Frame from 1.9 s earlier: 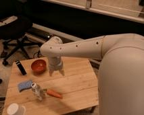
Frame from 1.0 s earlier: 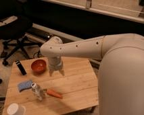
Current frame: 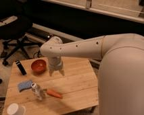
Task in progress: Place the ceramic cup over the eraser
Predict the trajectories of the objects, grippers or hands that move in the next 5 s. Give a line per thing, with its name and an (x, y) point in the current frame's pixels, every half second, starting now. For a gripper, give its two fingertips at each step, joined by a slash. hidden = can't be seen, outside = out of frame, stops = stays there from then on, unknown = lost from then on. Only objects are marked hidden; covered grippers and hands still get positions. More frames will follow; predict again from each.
robot's right gripper: (50, 75)/(64, 73) (50, 75)/(64, 73) (47, 69)/(61, 65) (30, 70)/(45, 61) (17, 93)/(31, 79) (17, 93)/(31, 80) (16, 94)/(30, 80) (3, 101)/(18, 85) outside/(13, 93) outside/(12, 96) outside/(14, 98)

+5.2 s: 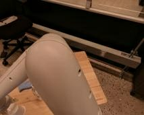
white ceramic cup: (16, 110) (16, 110) (16, 110) (16, 110) (13, 101) (8, 81) (7, 66) (10, 60) (13, 60) (13, 60) (14, 59)
robot's right gripper: outside/(16, 99) outside/(18, 100) outside/(18, 102) (11, 111)/(13, 108) (9, 98)/(10, 97) (3, 77)/(4, 76) (1, 62)/(2, 61) (9, 56)/(10, 55) (9, 56)/(11, 56) (12, 56)/(13, 56) (11, 55)/(12, 55)

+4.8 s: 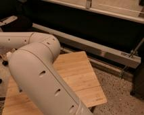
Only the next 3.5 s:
white ceramic cup: (13, 59) (14, 59) (15, 59) hidden hidden hidden (18, 69) (18, 69)
robot's right gripper: (12, 56)/(13, 55) (12, 55)/(13, 55) (14, 58)/(15, 57) (12, 64)/(19, 60) (9, 69)/(23, 60) (8, 70)/(23, 61) stops

